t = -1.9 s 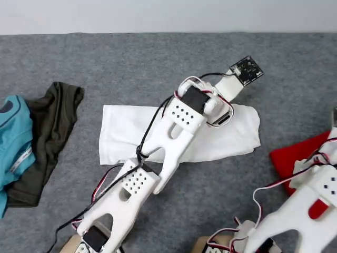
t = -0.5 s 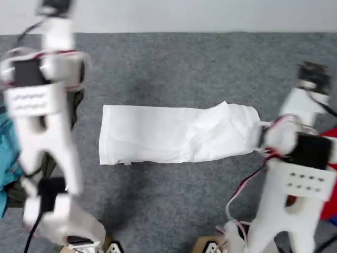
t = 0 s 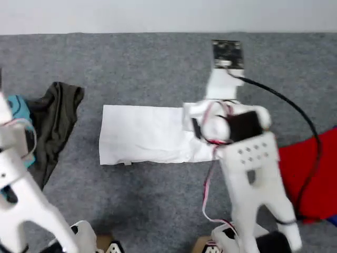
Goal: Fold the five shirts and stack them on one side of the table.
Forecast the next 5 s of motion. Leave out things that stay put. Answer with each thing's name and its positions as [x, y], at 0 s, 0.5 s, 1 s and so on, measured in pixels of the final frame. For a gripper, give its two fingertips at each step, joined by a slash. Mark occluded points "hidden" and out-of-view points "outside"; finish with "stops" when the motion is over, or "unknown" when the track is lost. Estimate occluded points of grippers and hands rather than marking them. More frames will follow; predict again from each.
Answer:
white shirt: [179, 134] [179, 134] [179, 134] [179, 134] [179, 134] [173, 135] [172, 135] [175, 128] [191, 132] [202, 131] [212, 129]
left gripper: [16, 148]/[6, 150] [22, 170]/[13, 173] [32, 178]/[22, 181] stops
right gripper: [200, 132]/[210, 132] [151, 119]/[161, 118] [116, 128]/[128, 123] [99, 140]/[117, 132] [101, 145]/[117, 137] [107, 141]/[112, 138] [106, 138]/[112, 135] [121, 115]/[126, 112] [153, 114]/[158, 112] [193, 121]/[198, 120] [227, 122]/[232, 122]

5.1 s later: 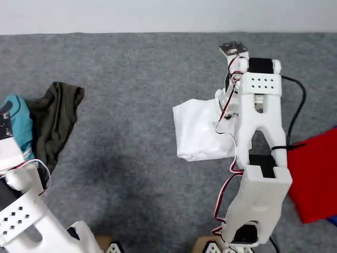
right gripper: [232, 121]/[237, 120] [236, 119]/[244, 118] [237, 121]/[248, 120] [237, 125]/[249, 123] [237, 124]/[248, 122] [240, 115]/[249, 114] [240, 112]/[248, 111] [237, 116]/[246, 115] [234, 137]/[241, 135] [235, 143]/[242, 140] [215, 145]/[222, 141]

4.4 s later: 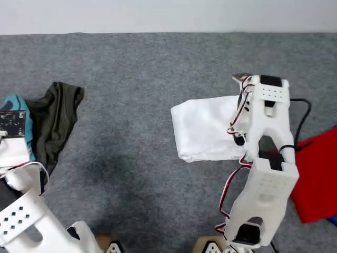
white shirt: [213, 128] [213, 130] [213, 131] [213, 133] [212, 133] [212, 134] [212, 134] [212, 134] [212, 134] [214, 125] [212, 118]
right gripper: [239, 143]/[246, 140] [219, 144]/[226, 141] [200, 146]/[206, 142] [187, 147]/[193, 142] [186, 146]/[192, 141] [192, 142]/[199, 138] [211, 134]/[220, 132] [222, 134]/[230, 131] [225, 135]/[233, 132] [229, 124]/[236, 119] [229, 112]/[235, 106]

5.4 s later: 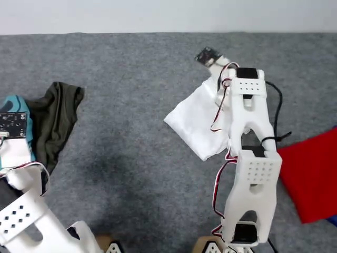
white shirt: [211, 116] [211, 116] [211, 116] [211, 116] [211, 116] [214, 114] [239, 117] [285, 132] [309, 150] [317, 166] [321, 176]
left gripper: [33, 182]/[23, 182] [33, 182]/[23, 182] [33, 182]/[23, 182] [34, 182]/[24, 182] [35, 183]/[25, 182] [35, 183]/[26, 182] [35, 183]/[26, 182] [39, 181]/[30, 180] [44, 180]/[34, 178] [47, 179]/[37, 177] [48, 178]/[39, 177]
right gripper: [228, 109]/[234, 103] [230, 97]/[238, 96] [227, 101]/[237, 106] [215, 108]/[231, 118] [209, 114]/[223, 122] [215, 116]/[222, 120] [244, 109]/[250, 112] [294, 116]/[300, 120] [321, 136]/[325, 142] [329, 157]/[332, 164] [324, 164]/[330, 174]

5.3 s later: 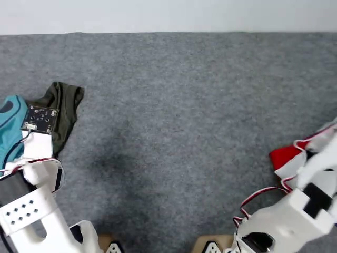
teal shirt: [11, 147] [11, 147] [11, 147] [11, 147] [11, 146] [11, 146] [44, 141] [99, 133] [154, 124] [147, 128] [147, 128]
left gripper: [48, 178]/[39, 177] [48, 178]/[39, 177] [46, 172]/[36, 170] [13, 152]/[6, 155] [8, 138]/[2, 143] [11, 127]/[4, 131] [39, 118]/[33, 121] [84, 111]/[78, 111] [130, 103]/[124, 101] [83, 126]/[67, 133] [114, 101]/[101, 104]
right gripper: [310, 156]/[320, 169] [298, 159]/[308, 170] [289, 155]/[298, 162] [289, 169]/[295, 176] [287, 177]/[294, 183] [286, 183]/[292, 190] [282, 185]/[289, 191] [276, 182]/[284, 188] [271, 180]/[280, 185] [229, 161]/[239, 161] [224, 141]/[234, 141]

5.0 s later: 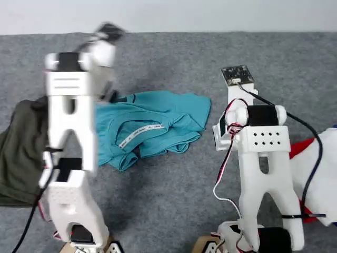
teal shirt: [147, 128] [147, 128] [147, 128] [136, 132] [123, 137] [110, 142] [102, 149] stops
left gripper: [114, 101]/[101, 104] [171, 117]/[157, 116] [186, 124]/[177, 121] [147, 131]/[139, 129] [97, 138]/[90, 138] [47, 146]/[41, 147] [31, 158]/[26, 162] [29, 157]/[25, 160] [29, 155]/[24, 159] [31, 155]/[26, 158] [34, 154]/[29, 158]
right gripper: [224, 141]/[234, 141] [247, 159]/[259, 160] [254, 157]/[266, 159] [241, 151]/[253, 151] [224, 145]/[237, 143] [208, 139]/[220, 135] [171, 146]/[180, 137] [166, 145]/[171, 131] [168, 148]/[171, 132] [167, 143]/[169, 130] [165, 139]/[166, 128]

